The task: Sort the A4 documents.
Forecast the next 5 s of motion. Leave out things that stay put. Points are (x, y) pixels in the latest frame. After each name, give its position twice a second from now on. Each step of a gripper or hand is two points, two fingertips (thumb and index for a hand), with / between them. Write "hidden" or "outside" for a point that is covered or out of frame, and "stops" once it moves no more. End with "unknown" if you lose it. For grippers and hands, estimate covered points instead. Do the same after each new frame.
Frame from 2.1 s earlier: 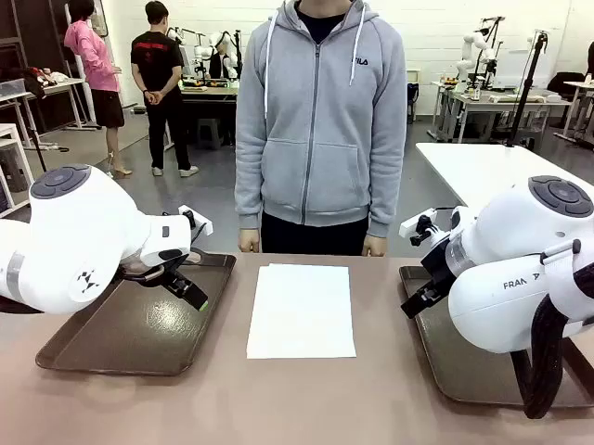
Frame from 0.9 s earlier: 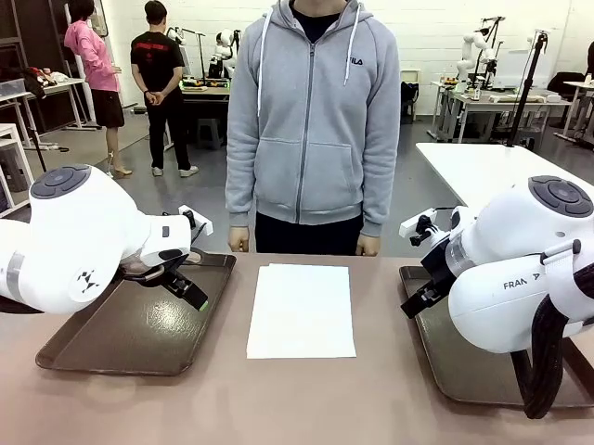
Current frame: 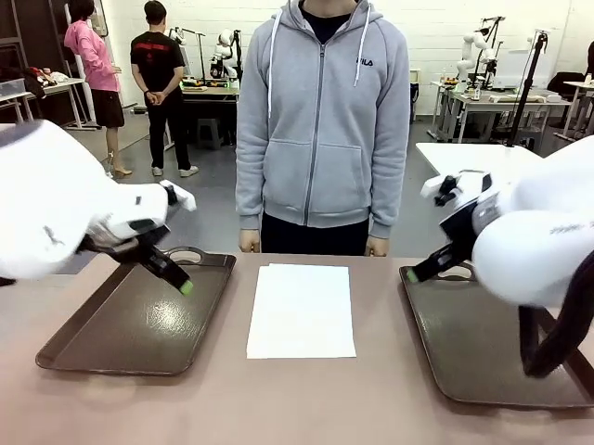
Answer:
white A4 sheet: (302, 311) (302, 311) (302, 311) (302, 311) (302, 311) (302, 311) (302, 311) (302, 311) (302, 308) (302, 305) (305, 274)
hand on the left: (257, 251)/(250, 254) (255, 251)/(247, 254) (253, 250)/(246, 254) (252, 250)/(245, 254) (252, 250)/(246, 254) (267, 257)/(253, 265) (280, 271)/(258, 279) (276, 272)/(259, 279) (267, 266)/(257, 271) (259, 261)/(254, 262) (267, 236)/(262, 243)
hand on the right: (367, 255)/(374, 258) (368, 255)/(375, 258) (365, 255)/(373, 258) (362, 254)/(369, 257) (357, 253)/(363, 256) (341, 264)/(356, 278) (331, 270)/(347, 283) (332, 271)/(347, 283) (334, 270)/(346, 281) (336, 269)/(345, 280) (340, 258)/(350, 270)
robot's left gripper: (187, 285)/(158, 265) (113, 248)/(96, 231) (86, 237)/(76, 222) (80, 234)/(71, 219) (84, 240)/(74, 227) stops
robot's right gripper: (448, 255)/(415, 272) (532, 220)/(508, 233) (572, 219)/(558, 233) (564, 220)/(552, 235) stops

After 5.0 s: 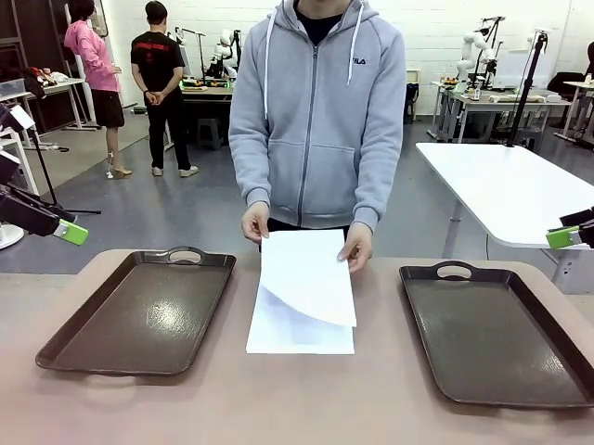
white A4 sheet: (305, 274) (302, 235) (321, 216) (321, 205) (321, 198) (308, 195) (295, 192) (281, 189) (286, 189) (291, 186) (296, 188)
hand on the left: (267, 236)/(262, 243) (279, 223)/(269, 241) (281, 210)/(274, 220) (282, 202)/(280, 211) (276, 197)/(285, 208) (267, 193)/(278, 204) (259, 190)/(271, 201) (251, 186)/(264, 197) (259, 190)/(268, 197) (263, 183)/(274, 195) (259, 189)/(270, 200)
hand on the right: (340, 258)/(350, 270) (348, 217)/(355, 228) (359, 212)/(368, 221) (362, 203)/(369, 212) (360, 197)/(368, 206) (380, 203)/(391, 211) (399, 208)/(413, 217) (419, 213)/(435, 222) (424, 219)/(440, 229) (426, 217)/(441, 228) (439, 220)/(462, 232)

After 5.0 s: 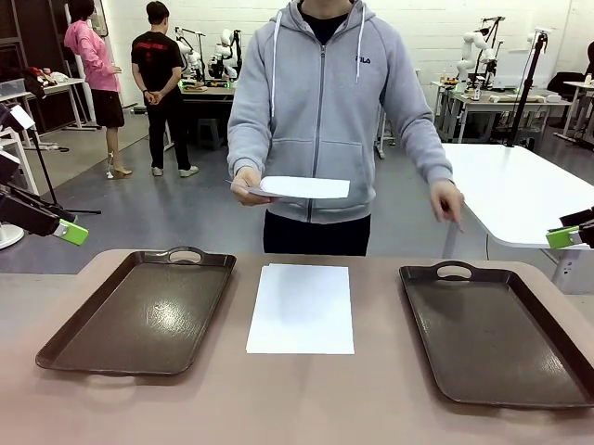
white A4 sheet: (296, 188) (293, 188) (299, 186) (301, 190) (300, 204) (302, 209) (303, 208) (303, 207) (301, 205) stops
hand on the left: (259, 189)/(270, 200) (256, 189)/(270, 199) (263, 184)/(277, 197) (262, 191)/(274, 201) (263, 204)/(262, 211) (264, 210)/(257, 215) stops
hand on the right: (439, 220)/(462, 232) (462, 248)/(493, 268) (476, 251)/(509, 272) (473, 252)/(506, 272) (472, 250)/(504, 268) (470, 249)/(503, 267) (470, 248)/(504, 265) (470, 247)/(504, 264) (470, 247)/(503, 263) (468, 247)/(502, 263) (465, 247)/(498, 264)
robot's right gripper: (563, 224)/(549, 239) (563, 224)/(549, 239) (563, 224)/(549, 239) (563, 224)/(549, 239) (563, 224)/(549, 239) (563, 224)/(549, 239) (555, 225)/(543, 238) (483, 211)/(471, 208) (410, 216)/(388, 197) (373, 232)/(352, 205) (347, 222)/(329, 193)

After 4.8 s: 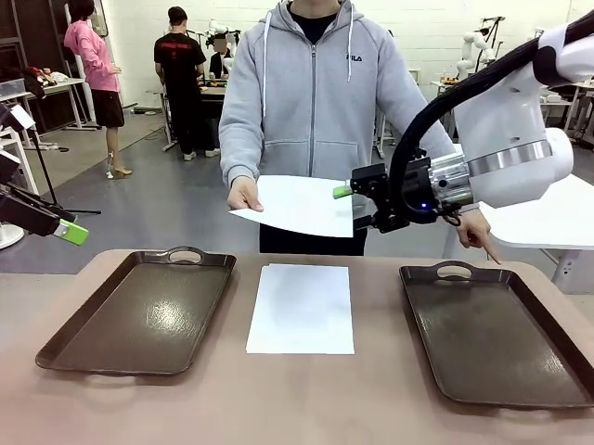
white A4 sheet: (299, 206) (298, 206) (297, 206) (297, 204) (297, 202) (303, 211) (311, 221) (318, 229) (321, 225) (334, 228) (389, 242)
hand on the left: (262, 210)/(255, 215) (261, 210)/(255, 215) (261, 210)/(254, 215) (260, 210)/(254, 215) (260, 210)/(253, 215) (258, 222)/(252, 227) (257, 238)/(250, 242) (255, 250)/(248, 254) (255, 250)/(248, 254) (251, 250)/(243, 253) (250, 250)/(243, 253)
hand on the right: (467, 247)/(500, 263) (462, 248)/(494, 265) (459, 249)/(489, 267) stops
robot's right gripper: (356, 225)/(338, 196) (341, 220)/(324, 191) (343, 211)/(332, 184) (333, 210)/(328, 197) (329, 204)/(329, 204) (329, 205)/(328, 205) (329, 205)/(328, 204) (329, 205)/(328, 204) (329, 205)/(328, 204) (336, 204)/(336, 203) (404, 208)/(404, 207)

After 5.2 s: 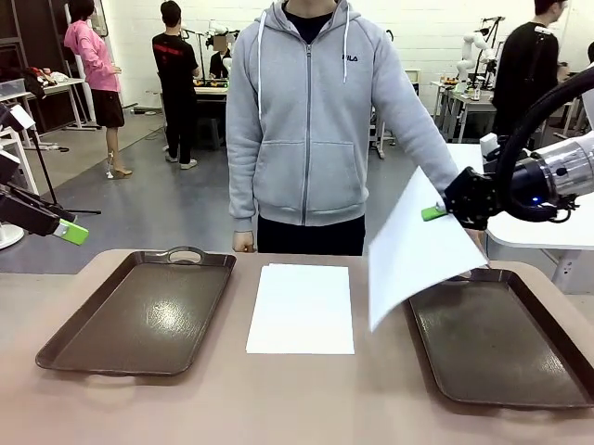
white A4 sheet: (415, 248) (443, 275) (460, 292) (469, 302) (473, 309) (485, 308) (487, 312) (484, 315) (484, 317) (485, 322) (486, 324)
hand on the right: (458, 249)/(489, 267) (458, 249)/(490, 266) (456, 248)/(488, 265) (450, 248)/(481, 264) (444, 248)/(474, 263) (443, 249)/(472, 264) (444, 248)/(473, 262) (444, 248)/(473, 262) (445, 247)/(475, 263) stops
robot's right gripper: (426, 220)/(426, 219) (446, 250)/(446, 250) (471, 262)/(471, 262) (483, 272)/(482, 272) (491, 288)/(491, 288) (508, 289)/(508, 289) (504, 293)/(504, 293) (504, 296)/(504, 296) (504, 302)/(504, 301) (514, 310)/(506, 303) (528, 313)/(505, 296)

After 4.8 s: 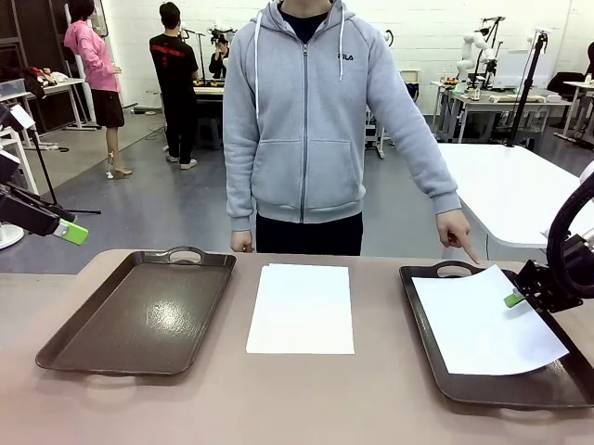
hand on the left: (249, 250)/(241, 253) (249, 250)/(241, 253) (249, 250)/(241, 253) (250, 250)/(243, 253) (251, 250)/(244, 253) (251, 250)/(244, 253) (251, 250)/(243, 253) (251, 250)/(244, 253) (251, 250)/(244, 253) (255, 250)/(248, 253) (277, 233)/(273, 238)
hand on the right: (447, 246)/(479, 263) (449, 246)/(480, 264) (390, 231)/(403, 239) (366, 242)/(372, 247) (361, 249)/(367, 254) (361, 250)/(368, 255) (362, 250)/(368, 255) (362, 250)/(368, 255) (360, 250)/(367, 255) (355, 248)/(361, 255) (346, 235)/(352, 241)
robot's right gripper: (523, 314)/(506, 301) (538, 311)/(508, 290) (542, 303)/(512, 283) (542, 303)/(512, 283) (542, 303)/(512, 283) (542, 303)/(512, 283) (546, 273)/(516, 260) (548, 238)/(528, 235) (567, 215)/(565, 216) (537, 214)/(537, 220) (539, 215)/(538, 221)

